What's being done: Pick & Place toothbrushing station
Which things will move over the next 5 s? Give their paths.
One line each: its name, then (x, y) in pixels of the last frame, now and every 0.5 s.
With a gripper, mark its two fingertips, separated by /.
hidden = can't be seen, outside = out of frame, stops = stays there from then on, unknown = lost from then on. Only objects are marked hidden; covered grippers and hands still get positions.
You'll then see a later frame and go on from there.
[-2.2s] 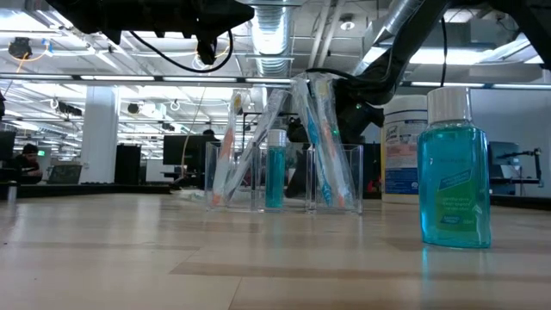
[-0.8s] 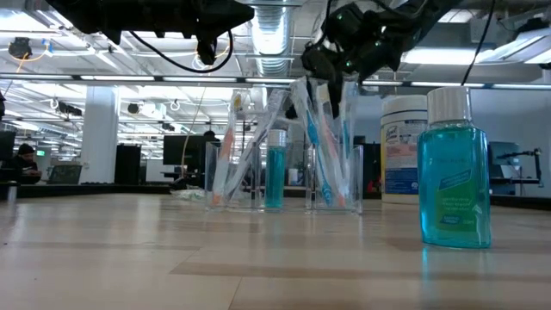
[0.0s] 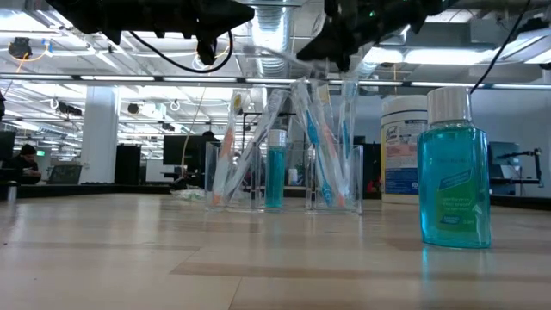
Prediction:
wrapped purple toothbrush: (284, 58) (294, 18) (294, 4) (297, 0) (292, 1) (280, 4) (277, 5) (276, 7) (271, 12) (256, 35) (243, 64)
robot's left gripper: (254, 14)/(254, 14) (254, 7)/(254, 7) outside outside outside outside outside outside outside (253, 14)/(253, 13) (248, 38)/(248, 37)
robot's right gripper: (297, 59)/(297, 59) (303, 19)/(303, 19) (300, 2)/(300, 2) outside outside (289, 3)/(289, 3) (289, 5)/(289, 5) (290, 9)/(290, 11) (300, 4)/(298, 12) (313, 14)/(311, 22) (320, 26)/(317, 34)

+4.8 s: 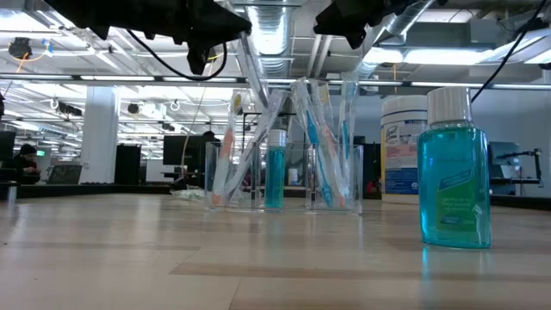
wrapped purple toothbrush: (245, 52) (239, 83) (236, 100) (233, 114) (231, 134) (231, 139) (233, 140) (238, 140) (244, 140) stops
robot's left gripper: (250, 30)/(250, 29) (245, 50)/(245, 49) (241, 68)/(241, 67) (243, 93)/(243, 92) (244, 108)/(245, 107) (246, 113)/(246, 111) (245, 114)/(247, 108) (244, 111)/(248, 100) (230, 104)/(233, 94) (202, 120)/(207, 115) (197, 139)/(200, 137)
robot's right gripper: (317, 21)/(315, 29) (320, 27)/(318, 35) (323, 30)/(320, 38) (324, 33)/(322, 41) (325, 34)/(322, 42) (325, 34)/(322, 42) (326, 36)/(323, 44) stops

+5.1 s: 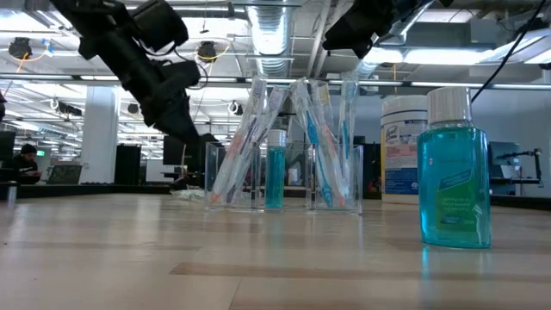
robot's left gripper: (196, 144)/(199, 143) (194, 164)/(195, 165) (195, 169)/(194, 173) (192, 170)/(192, 172) (189, 186)/(187, 190) (192, 185)/(185, 194) (191, 188)/(185, 194) (189, 191)/(187, 194) (188, 192)/(188, 192) (189, 189)/(189, 189) (192, 173)/(192, 173)

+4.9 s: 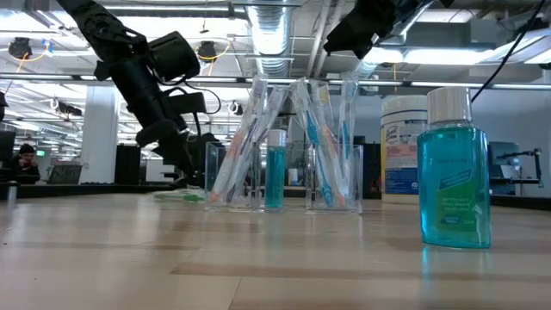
wrapped green toothbrush: (185, 196) (185, 196) (185, 196) (184, 196) (181, 197) (186, 176) (198, 136) (223, 85) (246, 36) (263, 17) (282, 14)
robot's left gripper: (193, 173)/(193, 173) (192, 173)/(190, 175) (187, 178)/(182, 182) (181, 195)/(175, 200) (179, 196)/(177, 197) (180, 189)/(180, 189) (198, 136)/(198, 136) (215, 95)/(215, 95) (239, 42)/(239, 41) (263, 28)/(263, 27) (281, 19)/(281, 17)
robot's right gripper: (329, 41)/(326, 48) (329, 41)/(326, 49) (329, 41)/(326, 48) (329, 41)/(326, 48) (329, 42)/(326, 49) (329, 42)/(326, 49) (329, 42)/(326, 49) (328, 41)/(325, 48) (316, 21)/(313, 29) outside/(303, 3) outside

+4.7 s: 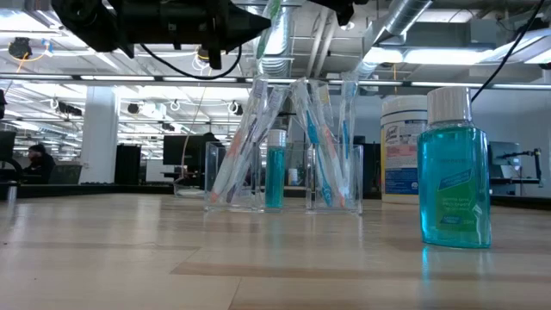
wrapped green toothbrush: (270, 15) (290, 13) (297, 15) (298, 15) (304, 15) (312, 15) (321, 25) (332, 38) (337, 60) (342, 82) (347, 99)
robot's left gripper: (269, 26)/(269, 25) (290, 14)/(290, 13) (301, 20)/(301, 19) (300, 18)/(300, 16) (297, 24)/(300, 17) (268, 14)/(269, 7) (262, 14)/(263, 6) stops
robot's right gripper: outside outside outside outside outside outside outside (322, 11)/(322, 11) (325, 32)/(324, 33) (329, 55)/(329, 56) (334, 77)/(334, 78)

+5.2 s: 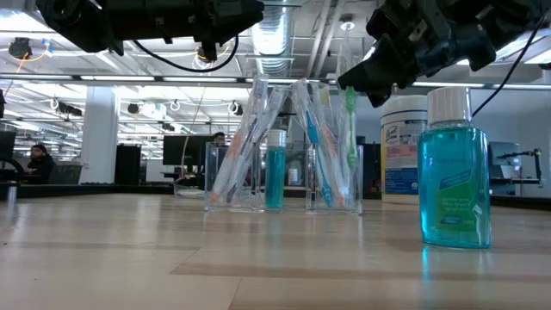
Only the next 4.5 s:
wrapped green toothbrush: (349, 105) (347, 114) (345, 123) (343, 132) (340, 138) (339, 139) (339, 138) (339, 136) (344, 134) (349, 132)
robot's left gripper: (262, 14)/(263, 7) (262, 14)/(263, 7) (262, 14)/(263, 7) (263, 14)/(263, 7) (263, 15)/(263, 7) (263, 16)/(264, 8) (263, 16)/(264, 8) (263, 16)/(264, 9) (263, 25)/(264, 18) (248, 67)/(250, 63)
robot's right gripper: (337, 82)/(337, 83) (335, 91)/(334, 92) (328, 104)/(328, 104) (330, 107)/(329, 108) (324, 115)/(323, 116) (327, 113)/(324, 118) (327, 111)/(323, 115) (329, 89)/(323, 99) (341, 62)/(335, 74) (353, 41)/(344, 54)

